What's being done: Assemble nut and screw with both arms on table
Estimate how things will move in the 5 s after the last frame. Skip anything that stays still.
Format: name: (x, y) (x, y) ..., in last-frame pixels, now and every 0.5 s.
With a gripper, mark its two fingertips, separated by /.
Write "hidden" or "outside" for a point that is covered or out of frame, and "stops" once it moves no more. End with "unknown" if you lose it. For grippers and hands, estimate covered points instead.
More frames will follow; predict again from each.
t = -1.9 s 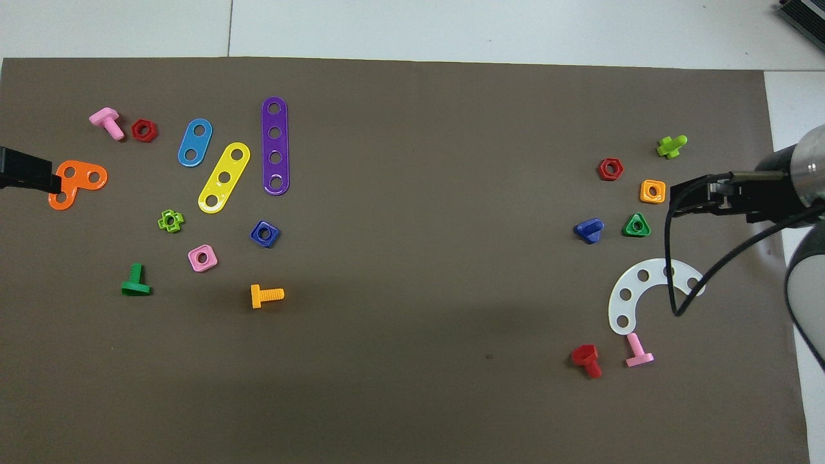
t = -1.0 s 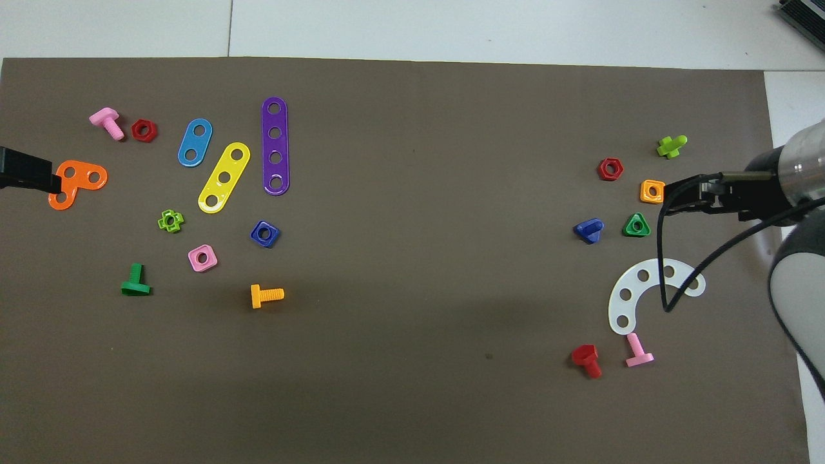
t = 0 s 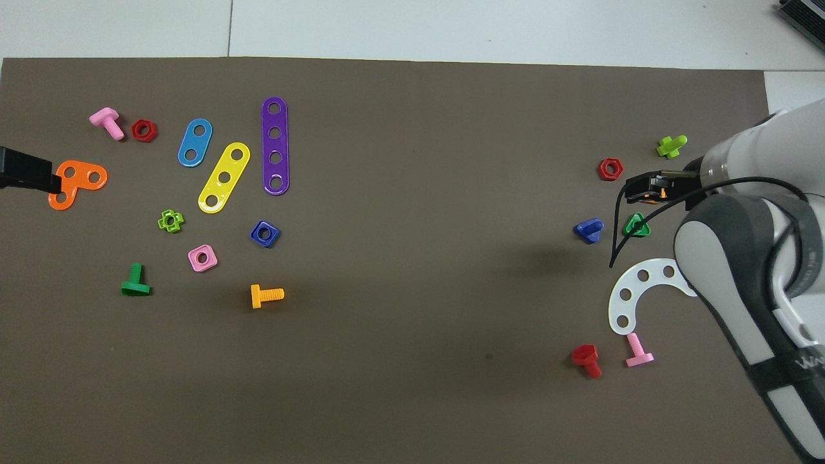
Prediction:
blue screw: (589, 231) (589, 231) (589, 231) (581, 232) (492, 235) (437, 237) hidden (423, 237) stops
robot's left gripper: (50, 184)/outside (50, 184)/outside (50, 184)/outside (50, 184)/outside (50, 184)/outside (50, 184)/outside (50, 184)/outside (50, 184)/outside (50, 184)/outside (50, 184)/outside (68, 197)/outside
robot's right gripper: (687, 203)/(633, 196) (643, 207)/(599, 205) (609, 218)/(574, 219) (592, 224)/(582, 224) (519, 221)/(509, 219) (433, 232)/(424, 230) (451, 230)/(417, 220) (558, 210)/(506, 197) (697, 203)/(636, 190) (748, 202)/(681, 189) (763, 216)/(691, 203)

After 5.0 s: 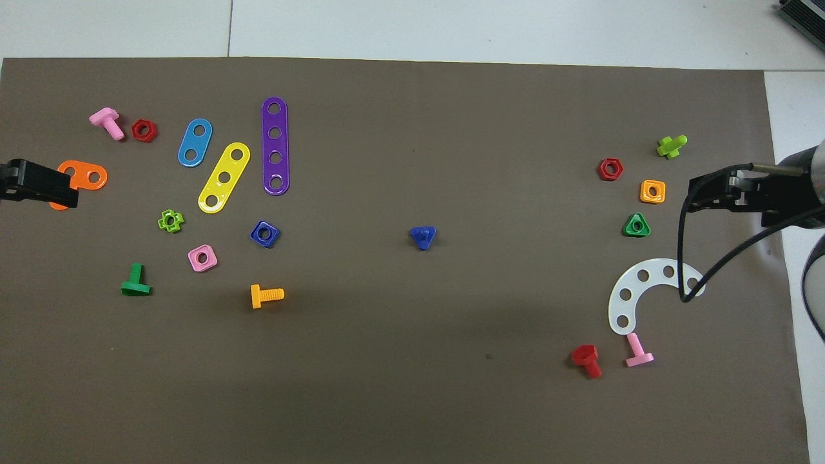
blue square nut: (264, 233) (264, 233) (264, 233) (264, 233) (264, 233) (264, 233) (268, 234) (273, 224) (372, 227) (424, 229) hidden
robot's left gripper: (67, 197)/outside (106, 202)/(35, 201) (226, 203)/(173, 204) (267, 214)/(224, 208) (280, 228)/(244, 211) (280, 242)/(251, 221) (273, 238)/(256, 226) (286, 221)/(265, 216) (379, 220)/(356, 223) (425, 225)/(402, 229) (436, 224)/(413, 228)
robot's right gripper: (762, 216)/(691, 203) (764, 227)/(692, 219) (761, 228)/(689, 221) (756, 232)/(685, 224) (751, 225)/(681, 221) (750, 227)/(680, 222) (749, 228)/(679, 223) (739, 227)/(671, 225) stops

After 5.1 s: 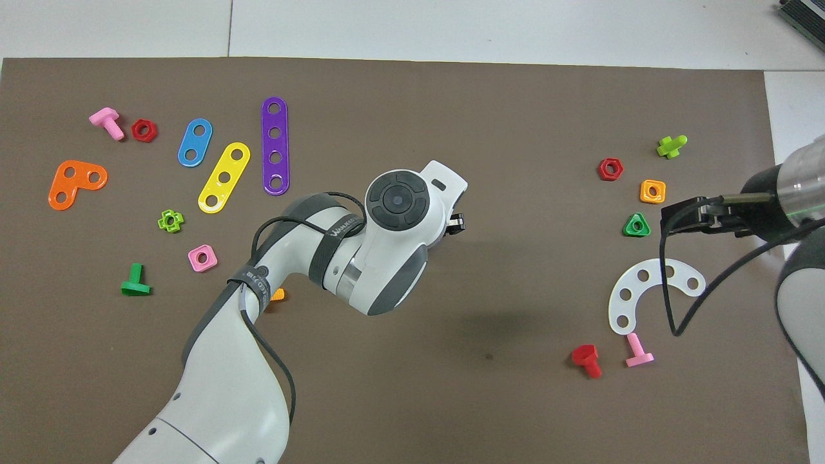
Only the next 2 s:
robot's left gripper: (438, 227)/(416, 231) (437, 234)/(415, 238) (421, 206)/(387, 215) (266, 171)/(225, 180) (177, 231)/(132, 238)

